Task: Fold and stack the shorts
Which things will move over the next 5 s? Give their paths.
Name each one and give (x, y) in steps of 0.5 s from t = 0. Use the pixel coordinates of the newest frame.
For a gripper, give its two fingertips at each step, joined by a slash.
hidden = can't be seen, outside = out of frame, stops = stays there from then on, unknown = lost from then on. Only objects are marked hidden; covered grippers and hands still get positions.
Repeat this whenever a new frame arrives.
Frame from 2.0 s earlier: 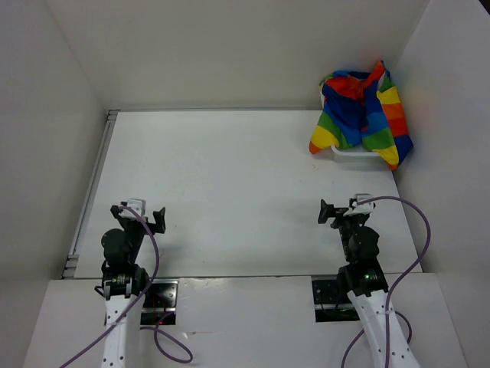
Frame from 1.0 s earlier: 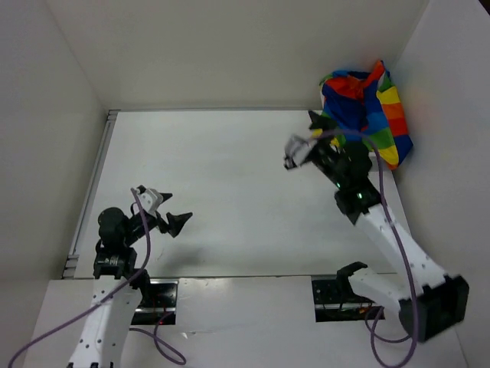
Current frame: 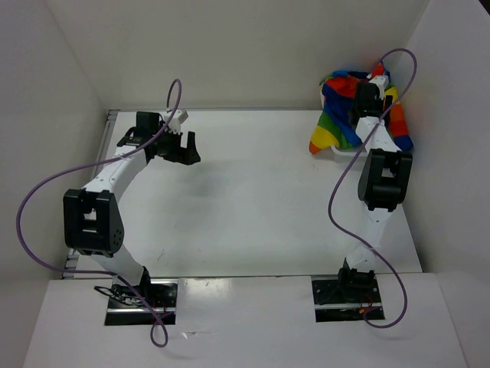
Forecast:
rainbow striped shorts: (362, 115) (361, 113) (354, 121) (313, 86) (240, 151) (227, 169) (228, 169) (229, 172) (233, 184) (236, 192) (236, 192)
robot's left gripper: (182, 154)/(200, 159) (182, 155)/(200, 160) (175, 144)/(195, 151) (168, 146)/(190, 154) (130, 138)/(155, 141) (173, 169)/(193, 176) (196, 188)/(214, 196) (198, 185)/(198, 185) (168, 174)/(186, 179) (178, 170)/(198, 176) (183, 194)/(201, 201)
robot's right gripper: (374, 119)/(390, 120) (373, 114)/(373, 114) (372, 76)/(372, 76) (337, 14)/(337, 14) (223, 63)/(247, 65) (261, 125)/(279, 123) (248, 134)/(266, 132) (261, 149)/(261, 149) (262, 170)/(279, 155) (267, 158)/(284, 154) (267, 158)/(279, 155)

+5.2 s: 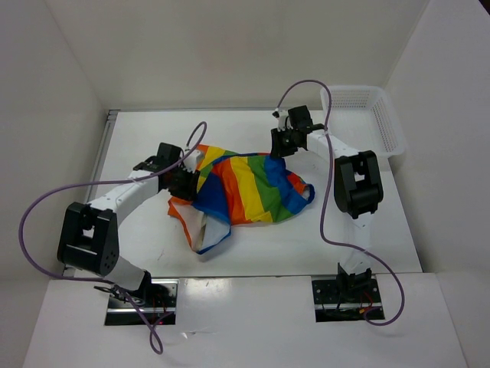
rainbow striped shorts: (236, 192) (236, 173) (235, 163) (231, 167) (230, 177) (230, 193) (226, 201) (226, 199) (226, 194) (225, 189) (225, 189)
robot's left gripper: (191, 196)/(197, 199) (192, 200)/(192, 200) (139, 73)/(139, 73) (148, 163)/(148, 163) (160, 222)/(160, 222) (155, 216)/(172, 222) (165, 154)/(183, 157) (176, 162)/(184, 164) (156, 172)/(162, 173) (150, 139)/(167, 141) (165, 119)/(181, 121)
robot's right gripper: (271, 157)/(275, 156) (274, 155)/(274, 155) (280, 45)/(280, 45) (276, 144)/(276, 144) (288, 209)/(288, 209) (289, 243)/(284, 220) (276, 167)/(280, 164) (294, 169)/(295, 168) (285, 142)/(286, 142) (271, 126)/(274, 126) (272, 135)/(278, 134)

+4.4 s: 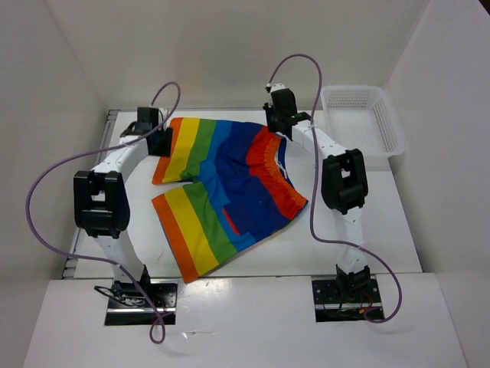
robot's left gripper: (149, 152)/(166, 154) (163, 119)/(180, 121) (165, 125)/(182, 127) (171, 128)/(181, 129) (167, 126)/(182, 128) (156, 89)/(179, 92) (191, 199)/(210, 215) (184, 246)/(197, 267) (186, 252)/(197, 275) (190, 264)/(198, 282) (195, 273)/(195, 273)
robot's right gripper: (270, 125)/(273, 125) (272, 133)/(278, 133) (270, 148)/(279, 147) (276, 148)/(276, 148) (280, 147)/(296, 147) (283, 152)/(302, 142) (301, 184)/(312, 165) (306, 192)/(316, 173) (308, 189)/(319, 170) (309, 192)/(319, 172) (309, 194)/(318, 175)

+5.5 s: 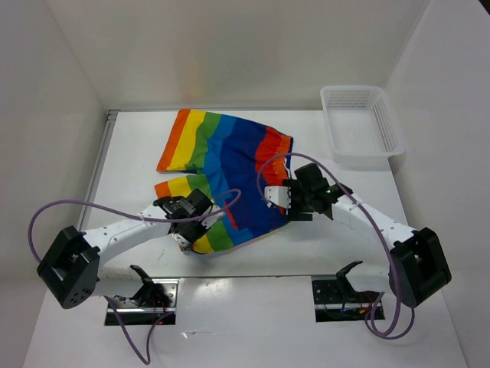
rainbow striped shorts: (225, 179) (225, 178) (224, 176) (217, 177) (219, 182) (226, 185) (225, 178) (221, 180) (219, 179) (222, 171) (229, 165)
robot's left gripper: (188, 247)/(188, 247) (185, 244)/(185, 244) (183, 240)/(183, 240) (175, 198)/(175, 198) (182, 133)/(182, 133) (190, 132)/(190, 132) (172, 122)/(187, 127) (136, 140)/(158, 140) (145, 187)/(163, 186) (161, 192)/(161, 192) (157, 183)/(172, 181)
robot's right gripper: (297, 212)/(298, 191) (299, 226)/(294, 204) (291, 209)/(291, 209) (268, 189)/(268, 189) (289, 209)/(289, 209) (293, 190)/(293, 190) (287, 186)/(301, 172) (284, 173)/(300, 165) (274, 197)/(291, 197) (291, 165)/(292, 165) (286, 148)/(306, 142)

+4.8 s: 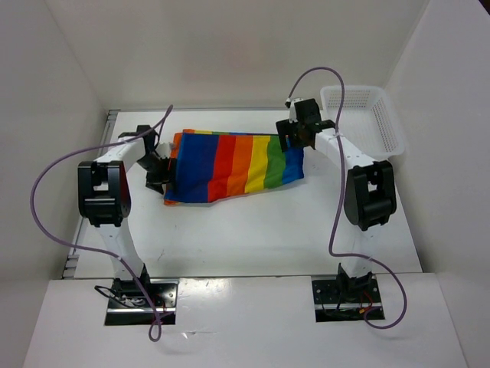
rainbow striped shorts: (229, 165) (229, 165) (229, 165) (229, 165) (228, 166) (225, 168) (221, 172) (221, 171) (220, 170) (223, 171) (231, 171)
robot's left gripper: (164, 192)/(176, 191) (167, 148)/(178, 148) (176, 163)/(187, 163) (181, 165)/(184, 165) (181, 165)/(181, 165) (171, 167)/(171, 167) (165, 178)/(168, 178) (164, 175)/(167, 175) (163, 171)/(167, 171) (229, 154)/(233, 156) (247, 169)/(251, 171)
robot's right gripper: (283, 147)/(302, 142) (290, 164)/(303, 158) (287, 170)/(300, 164) (287, 176)/(299, 169) (288, 181)/(302, 173) (288, 186)/(302, 178) (280, 175)/(297, 170) (280, 175)/(295, 177) (286, 175)/(286, 175) (289, 169)/(289, 169) (296, 162)/(296, 162)

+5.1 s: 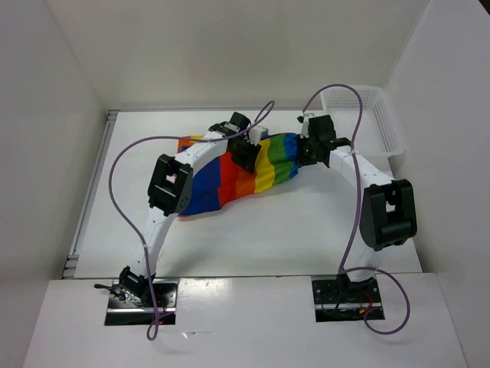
rainbow striped shorts: (233, 171) (246, 170) (259, 167) (245, 173) (239, 178) (239, 179) (239, 179) (239, 179) (239, 179) (240, 178) (243, 176)
robot's left gripper: (249, 169)/(253, 172) (198, 152)/(209, 155) (203, 176)/(208, 177) (224, 177)/(224, 177) (218, 178)/(218, 178) (194, 171)/(203, 171) (195, 154)/(207, 155) (199, 168)/(210, 169) (201, 184)/(209, 184) (209, 182)/(210, 182) (215, 164)/(215, 164)
robot's right gripper: (297, 161)/(297, 161) (311, 156)/(311, 156) (318, 142)/(318, 142) (248, 157)/(248, 157) (226, 180)/(226, 180) (202, 180)/(210, 160) (229, 199)/(235, 182) (225, 184)/(231, 172) (223, 186)/(232, 169) (228, 196)/(230, 190) (225, 189)/(225, 189)

